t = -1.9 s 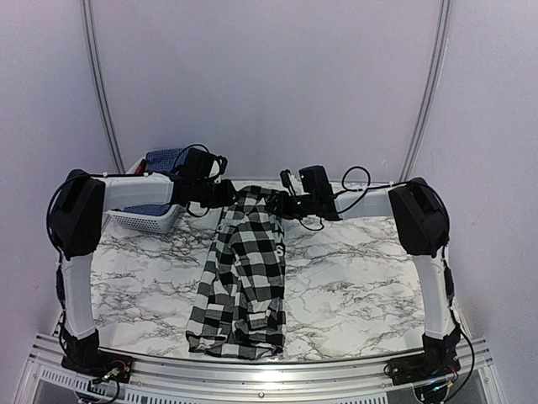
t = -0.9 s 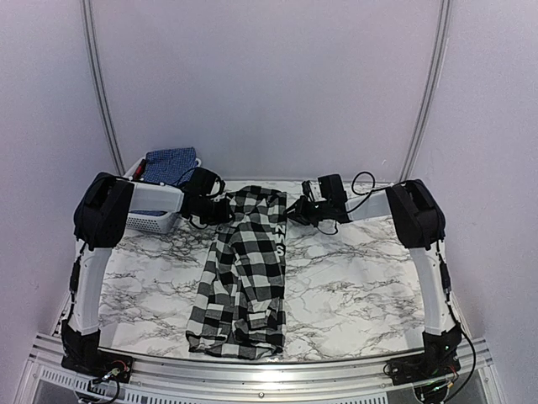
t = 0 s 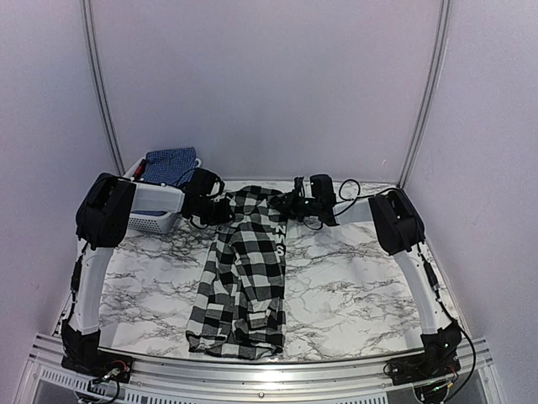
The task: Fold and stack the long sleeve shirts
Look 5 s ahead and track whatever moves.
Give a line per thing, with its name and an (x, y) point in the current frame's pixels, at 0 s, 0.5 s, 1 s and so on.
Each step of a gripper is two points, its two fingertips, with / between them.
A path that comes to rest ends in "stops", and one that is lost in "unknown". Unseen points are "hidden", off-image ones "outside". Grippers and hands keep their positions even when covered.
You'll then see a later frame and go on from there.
robot's left gripper: (227, 218)/(233, 217) (229, 210)/(235, 209) (223, 210)/(227, 209) (199, 271)/(203, 270) (194, 301)/(197, 301) (189, 302)/(192, 301) (195, 332)/(197, 332) (183, 327)/(191, 327) (171, 322)/(187, 319) (180, 318)/(195, 314) (194, 313)/(206, 308)
robot's right gripper: (274, 204)/(277, 207) (276, 195)/(279, 198) (268, 178)/(272, 181) (234, 236)/(238, 239) (236, 242)/(241, 244) (240, 253)/(247, 255) (258, 339)/(265, 340) (260, 336)/(270, 337) (274, 343)/(289, 347) (271, 333)/(284, 341) (273, 321)/(283, 332)

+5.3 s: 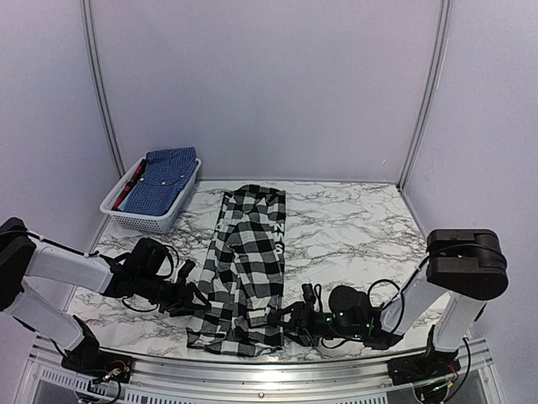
black and white plaid shirt: (245, 273) (245, 273) (245, 273) (245, 273) (244, 271) (244, 260) (247, 238) (248, 227) stops
robot's left gripper: (200, 312)/(210, 308) (203, 312)/(207, 310) (203, 313)/(206, 311) (203, 313)/(206, 311) (205, 309)/(205, 309) (212, 286)/(212, 286) (213, 245)/(213, 245) (220, 236)/(220, 236) (216, 236)/(223, 226) (213, 231)/(223, 215) (209, 229)/(219, 209)
robot's right gripper: (270, 318)/(278, 329) (268, 315)/(274, 324) (272, 316)/(278, 324) (269, 316)/(272, 324) (269, 317)/(269, 317) (265, 291)/(265, 291) (271, 256)/(271, 256) (271, 246)/(271, 246) (270, 240)/(272, 247) (272, 224)/(278, 239) (270, 214)/(277, 232)

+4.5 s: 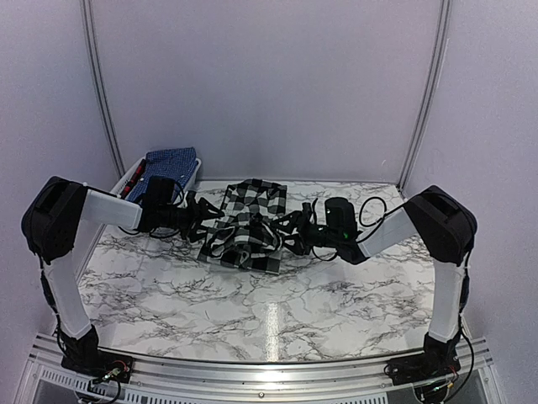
robot's left gripper: (213, 231)/(223, 215) (209, 228)/(219, 209) (215, 231)/(225, 211) (214, 229)/(226, 209) (213, 218)/(225, 199) (212, 189)/(229, 173) (214, 224)/(222, 222) (230, 228)/(235, 227) (236, 201)/(241, 200) (225, 191)/(231, 189) (226, 217)/(231, 215)
robot's right gripper: (272, 223)/(278, 238) (270, 214)/(277, 231) (271, 219)/(279, 238) (276, 216)/(283, 236) (275, 200)/(282, 220) (273, 191)/(280, 212) (273, 195)/(282, 215) (278, 193)/(293, 207) (276, 226)/(290, 228) (266, 252)/(274, 252) (265, 242)/(279, 242)

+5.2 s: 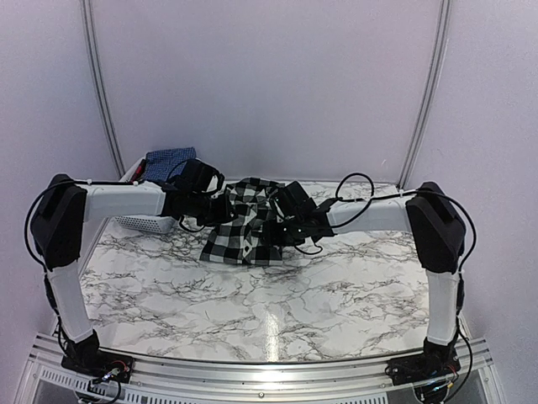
robot's left gripper: (231, 217)/(236, 216) (235, 219)/(240, 217) (245, 233)/(250, 231) (248, 234)/(253, 233) (238, 244)/(243, 243) (238, 246)/(242, 245) (234, 209)/(239, 207) (224, 220)/(228, 219) (225, 206)/(231, 204) (222, 226)/(227, 225) (211, 251)/(216, 250)
robot's right gripper: (262, 238)/(279, 238) (258, 214)/(279, 213) (253, 206)/(279, 204) (267, 218)/(278, 217) (255, 215)/(266, 215) (248, 220)/(267, 220) (254, 196)/(273, 197) (254, 242)/(270, 242) (263, 246)/(282, 247) (271, 244)/(287, 246) (280, 257)/(293, 258)

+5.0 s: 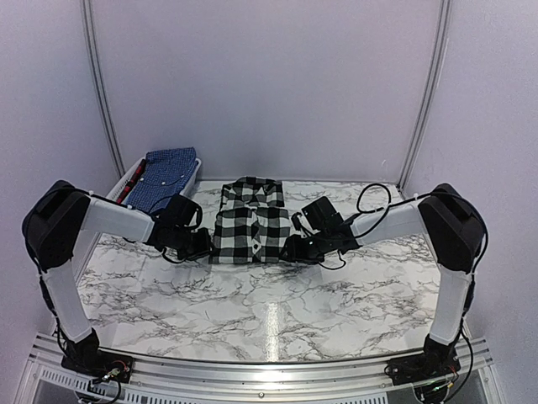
black and white plaid shirt: (251, 221) (252, 221) (252, 221) (254, 230) (257, 243) (260, 255) (266, 272) (269, 269) (268, 247) stops
robot's left gripper: (210, 252)/(215, 250) (209, 260)/(216, 258) (208, 261)/(215, 258) (209, 262)/(214, 259) (216, 264)/(216, 264) (218, 296)/(218, 296) (221, 325)/(221, 325) (224, 302)/(224, 302) (231, 212)/(231, 212) (234, 223)/(237, 221) (207, 225)/(218, 218)
robot's right gripper: (280, 257)/(294, 258) (283, 257)/(293, 259) (285, 259)/(292, 261) (286, 260)/(292, 261) (290, 263)/(290, 263) (300, 292)/(300, 292) (311, 320)/(311, 320) (308, 296)/(308, 296) (306, 215)/(306, 215) (299, 227)/(304, 229) (315, 226)/(323, 229)

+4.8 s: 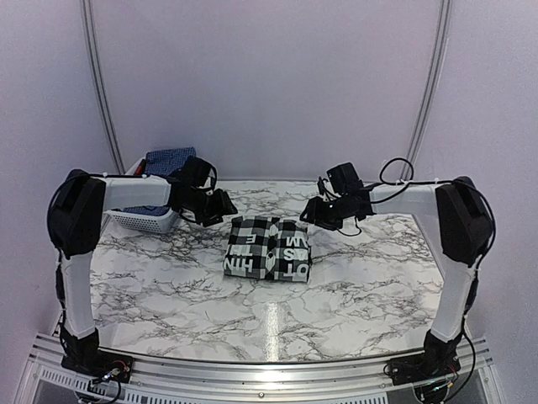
robot's left gripper: (222, 219)/(235, 212) (204, 257)/(213, 252) (217, 259)/(225, 253) (221, 261)/(229, 256) (224, 263)/(232, 258) (222, 238)/(227, 236) (237, 263)/(240, 262) (234, 260)/(237, 259) (234, 250)/(238, 249) (228, 249)/(233, 247) (226, 250)/(232, 248)
robot's right gripper: (301, 219)/(314, 223) (311, 254)/(319, 257) (305, 260)/(311, 262) (306, 252)/(306, 252) (310, 277)/(310, 277) (314, 242)/(318, 243) (297, 251)/(300, 252) (297, 248)/(301, 249) (296, 286)/(300, 287) (299, 268)/(307, 270) (304, 263)/(319, 269)

